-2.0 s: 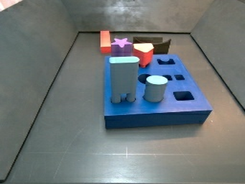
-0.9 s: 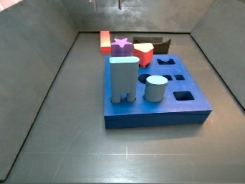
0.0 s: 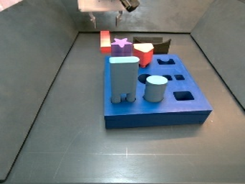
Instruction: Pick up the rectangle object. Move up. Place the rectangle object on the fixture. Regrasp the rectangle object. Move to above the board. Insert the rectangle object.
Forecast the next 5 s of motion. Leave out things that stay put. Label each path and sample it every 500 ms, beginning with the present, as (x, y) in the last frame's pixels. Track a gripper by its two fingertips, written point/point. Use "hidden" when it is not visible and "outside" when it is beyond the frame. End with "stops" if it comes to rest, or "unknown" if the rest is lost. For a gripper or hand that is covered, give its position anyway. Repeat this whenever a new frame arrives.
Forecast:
red rectangular block: (105, 42) (105, 42) (105, 42) (105, 42) (105, 42) (103, 42) (103, 42) (103, 41) (102, 33) (102, 22) (101, 11)
gripper: (117, 27)/(98, 28) (114, 33)/(96, 34) (113, 38)/(95, 38) (113, 38)/(95, 38) (112, 40)/(94, 40) (112, 39)/(93, 40) (106, 39)/(98, 39) (107, 39)/(98, 39) (107, 33)/(98, 33) (107, 22)/(98, 22) (106, 11)/(97, 11)

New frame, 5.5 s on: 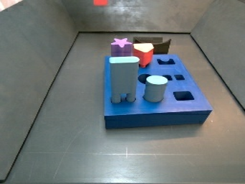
red rectangular block: (101, 1) hidden hidden hidden hidden (143, 0) (151, 0) (155, 10) (154, 30) (154, 41) (154, 41)
gripper: outside outside outside outside outside (150, 2)/(139, 2) (158, 2)/(147, 2) (157, 20)/(146, 19) (156, 36)/(146, 36) (162, 42)/(141, 42) (166, 27)/(143, 27)

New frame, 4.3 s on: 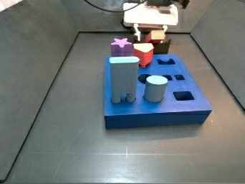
gripper: (160, 44)/(142, 44) (165, 33)/(142, 33) (168, 16)/(144, 16) outside outside outside outside outside outside outside (171, 17)/(145, 17)

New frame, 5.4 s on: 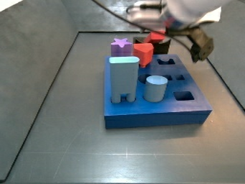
red rectangular block: (154, 41) (154, 30) (155, 19) (154, 7) hidden hidden hidden (126, 6) (133, 7) (140, 7) (157, 11)
gripper: (168, 32)/(143, 32) (161, 37)/(150, 37) (163, 22)/(151, 21) (165, 1)/outside outside outside outside outside outside outside outside

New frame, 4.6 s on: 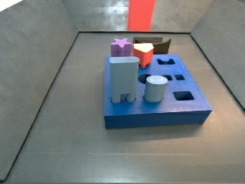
red rectangular block: (141, 8) (161, 12) (179, 19) (199, 36) (203, 45) (205, 54) (199, 62) (199, 66) (201, 66) (200, 65) (198, 65)
gripper: outside outside outside (213, 17)/(190, 18) (224, 26)/(201, 29) (215, 39)/(193, 43) (207, 53)/(187, 58) (209, 57)/(187, 60) (212, 58)/(189, 60) (211, 55)/(190, 58) (210, 53)/(189, 57)

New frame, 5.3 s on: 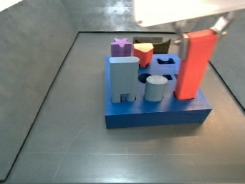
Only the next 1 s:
red rectangular block: (196, 65) (183, 72) (180, 74)
blue shape-sorting board: (154, 91) (146, 89) (144, 90)
purple star peg: (121, 53) (114, 51) (112, 51)
red three-prong peg: (143, 55) (138, 54) (137, 54)
light blue two-legged peg: (124, 79) (114, 77) (112, 77)
light blue oval peg: (155, 89) (147, 87) (145, 87)
gripper: (207, 54)/(187, 57) (190, 61)/(170, 64) (190, 62)/(170, 66)

